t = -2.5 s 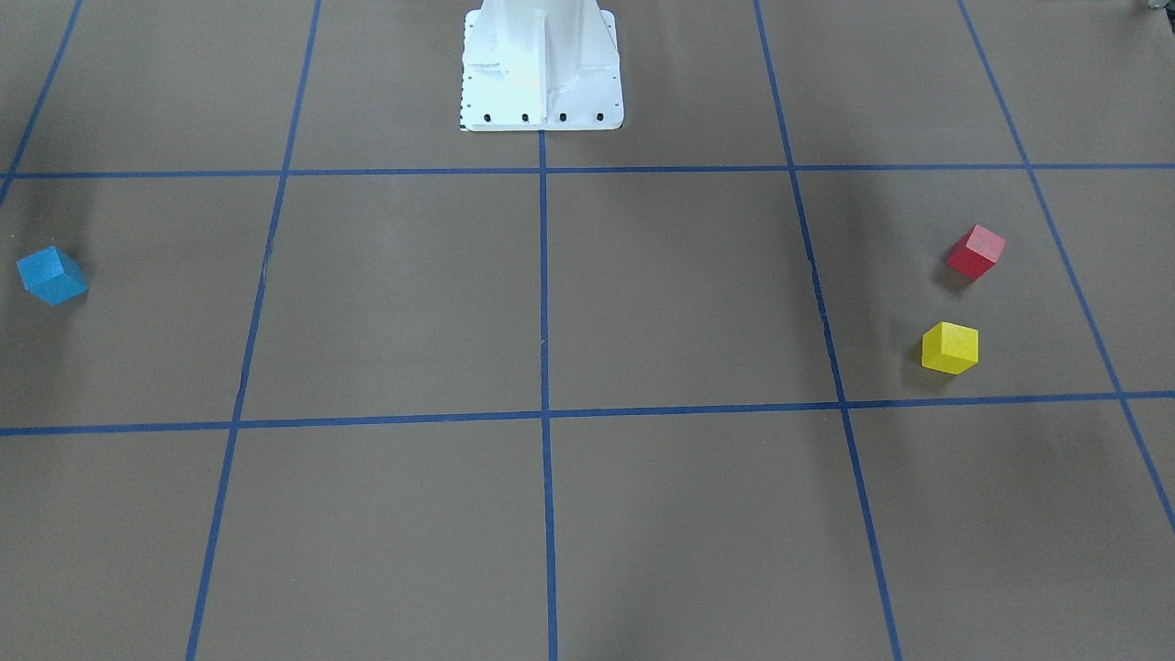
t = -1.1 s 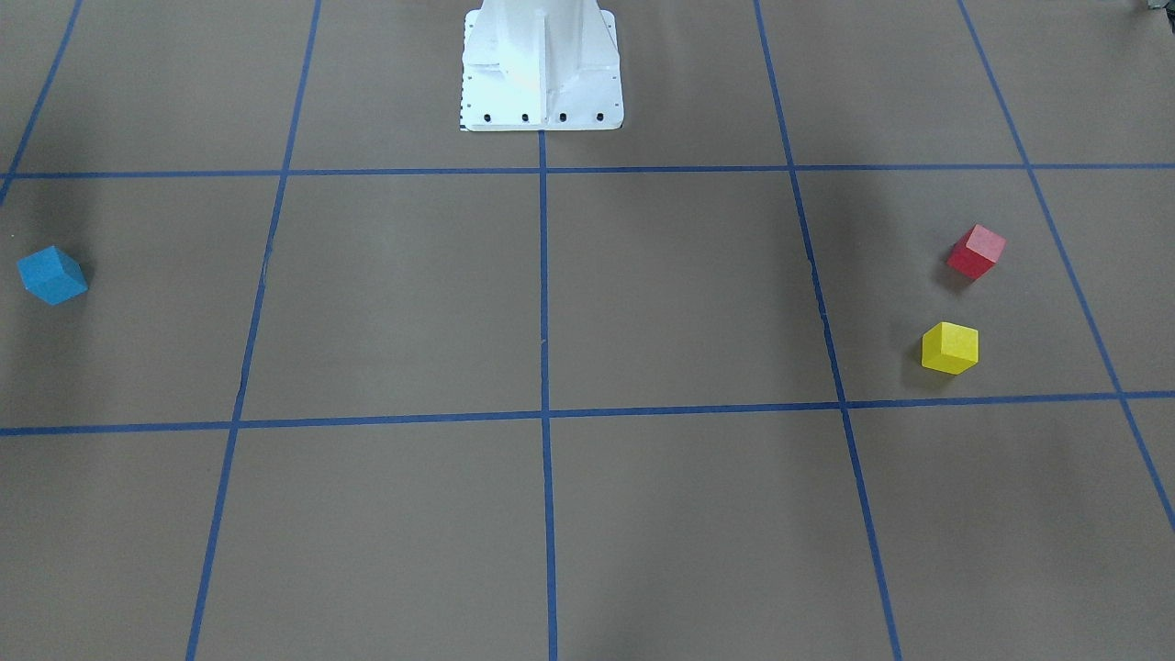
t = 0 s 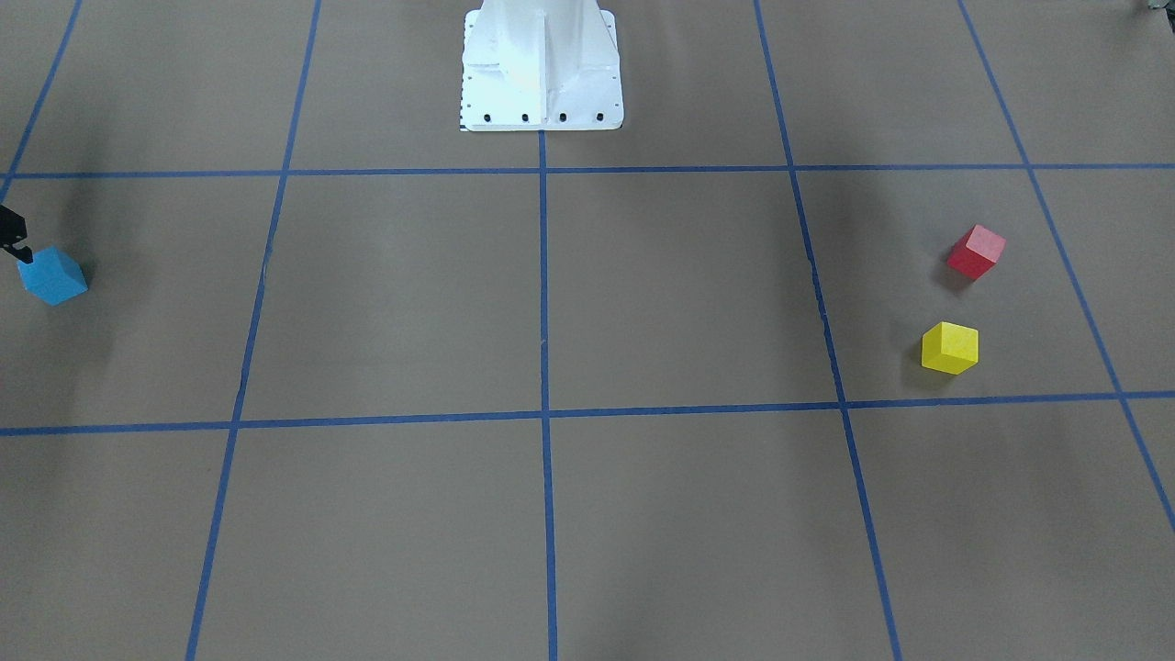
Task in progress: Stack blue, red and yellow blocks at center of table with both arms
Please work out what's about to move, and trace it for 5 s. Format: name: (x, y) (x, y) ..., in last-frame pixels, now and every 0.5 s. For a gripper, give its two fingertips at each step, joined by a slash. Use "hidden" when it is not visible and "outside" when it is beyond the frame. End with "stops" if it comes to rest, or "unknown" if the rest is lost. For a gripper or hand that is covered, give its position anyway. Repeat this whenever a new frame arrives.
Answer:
blue block: (53, 275) (53, 275) (55, 275) (70, 273) (86, 270) (130, 273) (252, 290) hidden hidden hidden hidden
robot's right gripper: (23, 257)/outside (61, 257)/outside (68, 264)/outside (71, 279)/(15, 300) (79, 272)/(42, 287) (144, 278)/(101, 293) (315, 309)/(272, 322) (495, 350)/(456, 356) (548, 348)/(511, 351) (557, 345)/(521, 348) (562, 347)/(526, 348)

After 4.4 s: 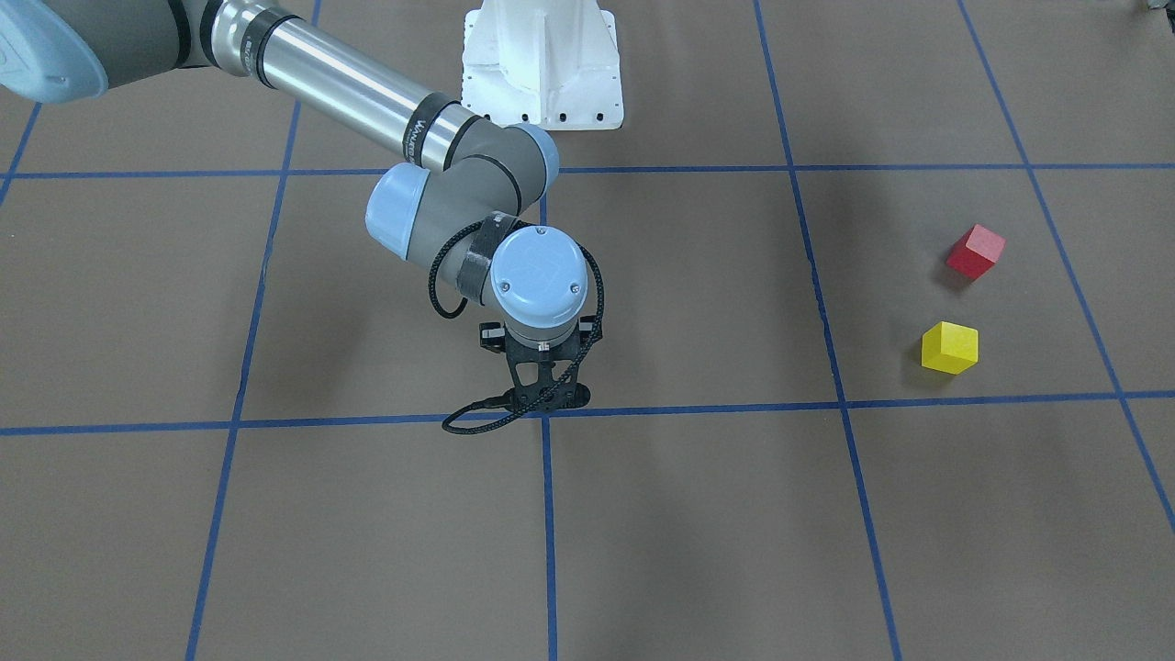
red block: (975, 252) (975, 252) (975, 252) (975, 252) (975, 252) (975, 252) (975, 252) (975, 252) (975, 252) (975, 252) (947, 246)
robot's left gripper: outside outside outside outside outside/(1118, 199) (1093, 217)/(1026, 196) (1049, 233)/(987, 209) (1027, 248)/(968, 222) (1019, 261)/(961, 236) (1009, 261)/(954, 235) (995, 258)/(953, 238)
robot's right gripper: (556, 345)/(520, 348) (561, 347)/(525, 348) (574, 346)/(515, 348) (568, 355)/(497, 357) (458, 359)/(382, 363) (380, 356)/(303, 364) (364, 358)/(288, 366) (357, 359)/(281, 367) stops

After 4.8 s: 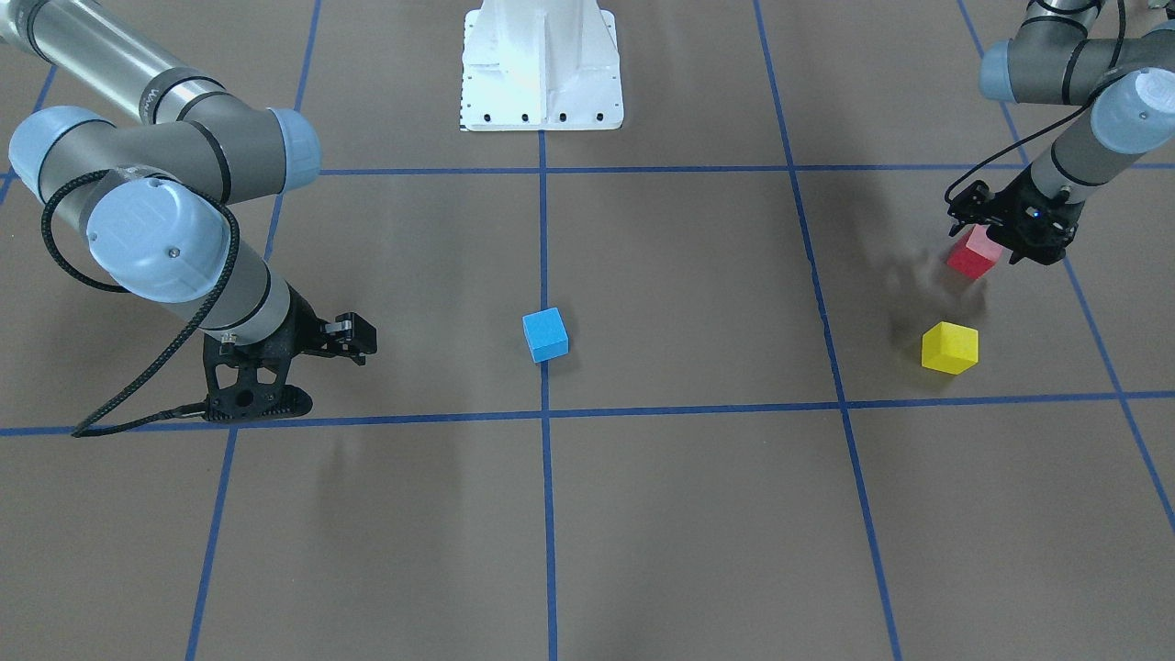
red block: (975, 252) (911, 239) (848, 226) (777, 219) (620, 272) (540, 303) (540, 310) (540, 315) (542, 319) stops
robot's left gripper: (1004, 260)/(950, 234) (980, 249)/(948, 234) (948, 211)/(912, 198) (755, 214)/(712, 210) (587, 259)/(545, 263) (545, 287)/(506, 297) (550, 296)/(512, 307) (558, 309)/(521, 322) (560, 318)/(522, 329) (571, 312)/(511, 331) (585, 295)/(511, 309)
robot's right gripper: (356, 357)/(281, 366) (345, 362)/(268, 371) (301, 374)/(220, 386) (226, 388)/(142, 403) (116, 400)/(25, 420) (62, 398)/outside stops

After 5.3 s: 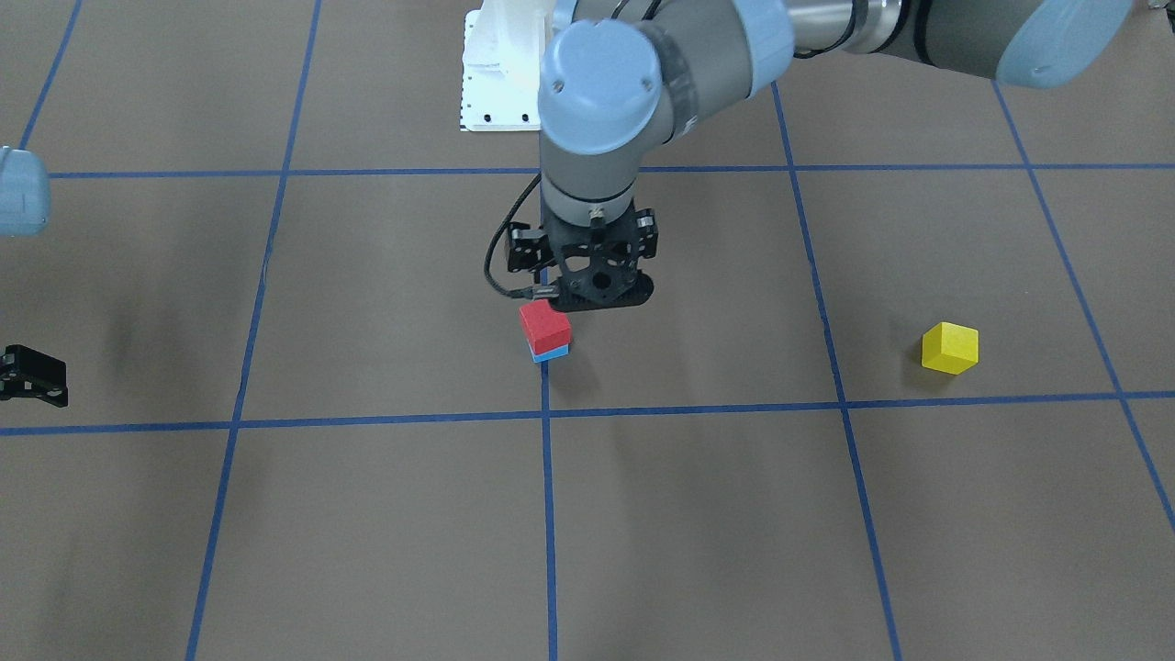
yellow block: (949, 347) (949, 347) (949, 347) (949, 347) (949, 347) (949, 347) (949, 347) (946, 343) (942, 338) (938, 332) (839, 316)
robot's left gripper: (687, 255)/(609, 254) (885, 268)/(811, 258) (956, 330)/(886, 313) (1005, 349)/(934, 332) (1013, 354)/(943, 340) (1009, 364)/(940, 353) (1005, 370)/(938, 363) (986, 365)/(921, 358) (980, 356)/(917, 348) (955, 347)/(918, 342) (927, 297)/(886, 295)

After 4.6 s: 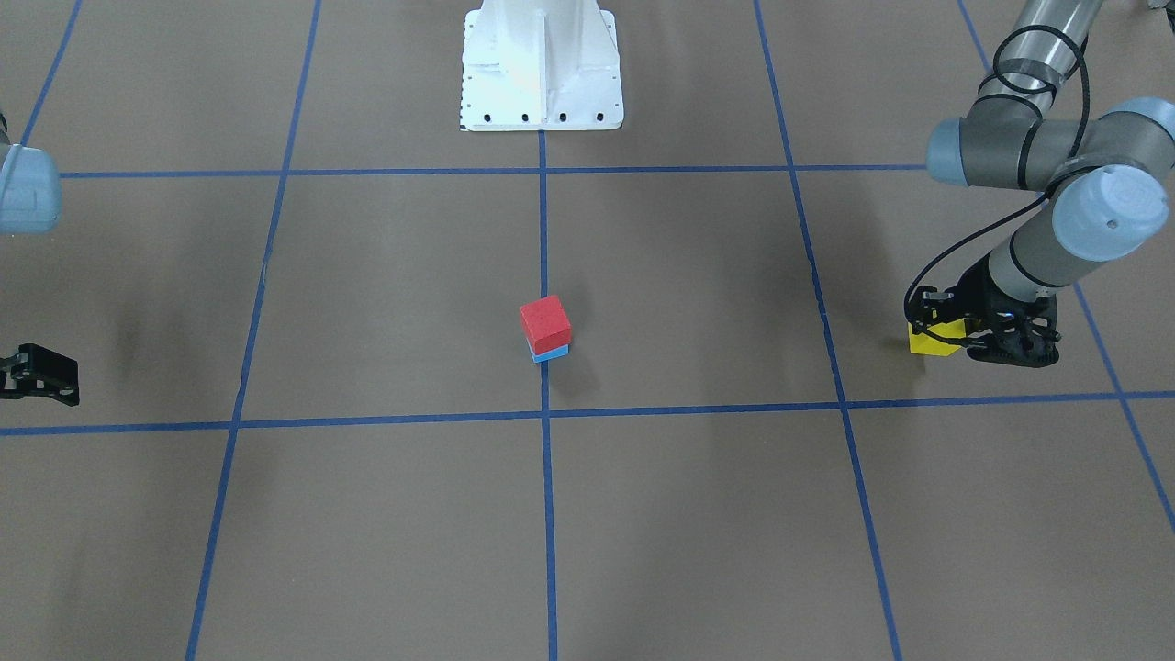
yellow block: (936, 330) (800, 311) (663, 291) (607, 296) (561, 304) (540, 308) stops
robot's left gripper: (954, 337)/(916, 332) (898, 285)/(855, 284) (698, 279)/(652, 287) (571, 275)/(528, 288) (547, 294)/(506, 310) (556, 303)/(516, 318) (558, 302)/(518, 318) (562, 301)/(523, 317) (572, 295)/(512, 319) (603, 275)/(528, 294) (863, 255)/(788, 250)
robot's right gripper: (71, 397)/outside (69, 397)/outside (57, 396)/outside (53, 396)/outside (52, 396)/outside (53, 396)/outside (52, 397)/outside (52, 397)/outside (51, 397)/outside (38, 396)/outside outside

